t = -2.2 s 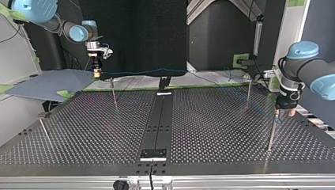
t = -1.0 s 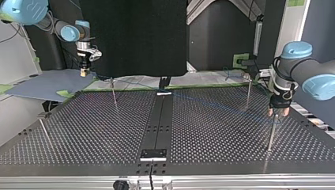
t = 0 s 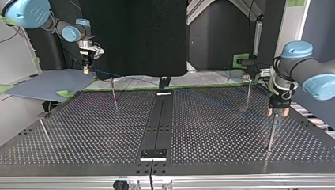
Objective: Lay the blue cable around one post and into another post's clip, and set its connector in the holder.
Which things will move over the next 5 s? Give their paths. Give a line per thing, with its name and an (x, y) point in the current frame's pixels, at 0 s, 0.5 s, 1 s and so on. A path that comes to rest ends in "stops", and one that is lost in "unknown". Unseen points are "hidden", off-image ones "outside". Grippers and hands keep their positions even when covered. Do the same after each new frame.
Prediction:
blue cable: (215, 102) (216, 98) (216, 98) (216, 98) (215, 100) (215, 103) (215, 103) (215, 102) (215, 100) (216, 97) (216, 95)
robot's left gripper: (278, 110) (278, 117) (275, 111) (276, 111) (266, 103) (265, 103) (264, 98) (263, 94) (257, 89) (258, 87) (257, 92)

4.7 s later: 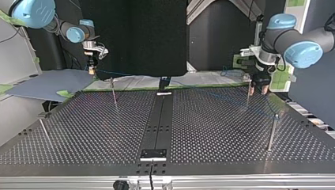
robot's left gripper: (258, 89) (256, 91) (256, 91) (250, 87) (249, 83) (252, 88) (254, 90) (263, 96) (283, 104) (291, 108) (289, 109)

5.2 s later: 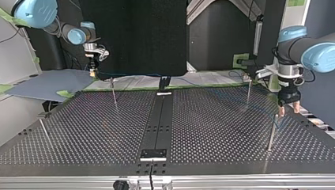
blue cable: (218, 92) (218, 96) (217, 99) (217, 101) (217, 100) (217, 99) (217, 97) (217, 96) (218, 92) stops
robot's left gripper: (289, 107) (282, 109) (276, 116) (282, 111) (286, 109) (274, 110) (272, 112) (284, 112) (287, 112) (281, 109) (292, 100)
robot's right gripper: (94, 73) (91, 73) (86, 73) stops

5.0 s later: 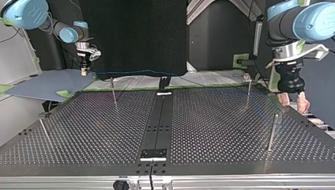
robot's left gripper: (292, 100) (291, 97) (300, 104) (294, 112) (297, 119) (295, 120) (290, 115) (289, 114) (290, 114) (290, 113) (281, 103)

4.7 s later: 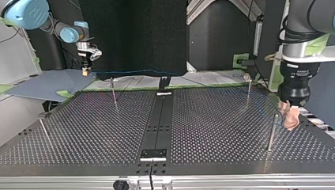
robot's left gripper: (290, 110) (274, 98) (246, 85) (217, 78) (204, 73) (194, 61) (183, 64) (169, 65) (153, 57) (135, 45) (136, 51)

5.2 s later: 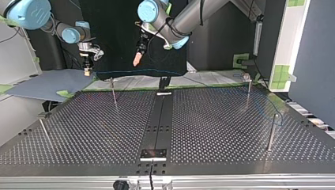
robot's left gripper: (139, 57) (139, 63) (134, 62) (134, 64) (141, 59) (144, 51) (139, 58) (139, 64) (140, 69) (139, 74) (138, 75)
robot's right gripper: (89, 72) (89, 72) (86, 74) (84, 74) (84, 73) (84, 74) (85, 74) (84, 74) (84, 74) (83, 74) (80, 75)

